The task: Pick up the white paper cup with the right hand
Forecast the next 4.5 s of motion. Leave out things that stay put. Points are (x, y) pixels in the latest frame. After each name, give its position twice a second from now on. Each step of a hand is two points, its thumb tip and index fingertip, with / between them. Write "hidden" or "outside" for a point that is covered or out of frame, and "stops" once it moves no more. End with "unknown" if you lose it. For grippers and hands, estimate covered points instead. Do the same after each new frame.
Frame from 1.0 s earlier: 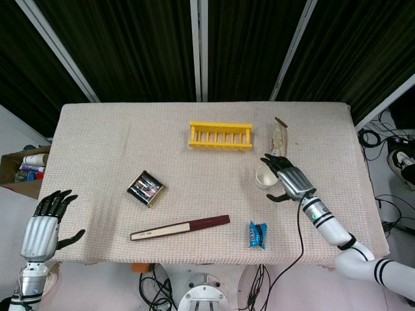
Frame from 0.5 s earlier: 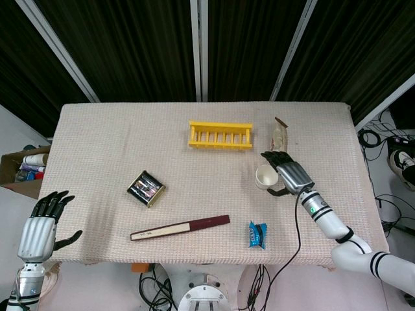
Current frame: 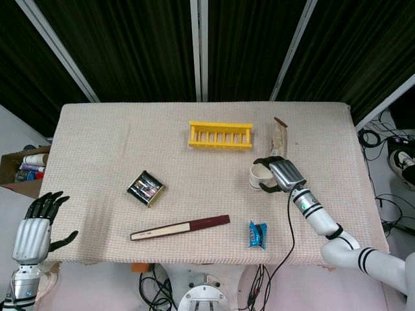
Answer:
white paper cup: (261, 177) (233, 179) (230, 180) (234, 180) (235, 180) (230, 182) (229, 185) (232, 187) stops
left robot hand: (77, 232)/(69, 197) (79, 233)/(71, 198) (76, 234)/(67, 199) (73, 236)/(64, 201) (68, 237)/(57, 202) (66, 238)/(55, 203) (69, 237)/(58, 202) (71, 236)/(61, 202) (71, 235)/(63, 200) (73, 234)/(65, 199)
right robot hand: (260, 185)/(254, 163) (235, 186)/(231, 164) (236, 191)/(229, 165) (248, 193)/(230, 164) (236, 192)/(222, 171) (228, 192)/(219, 173) (225, 195)/(218, 174) (233, 199)/(228, 170) (268, 203)/(268, 165) (303, 206)/(308, 167)

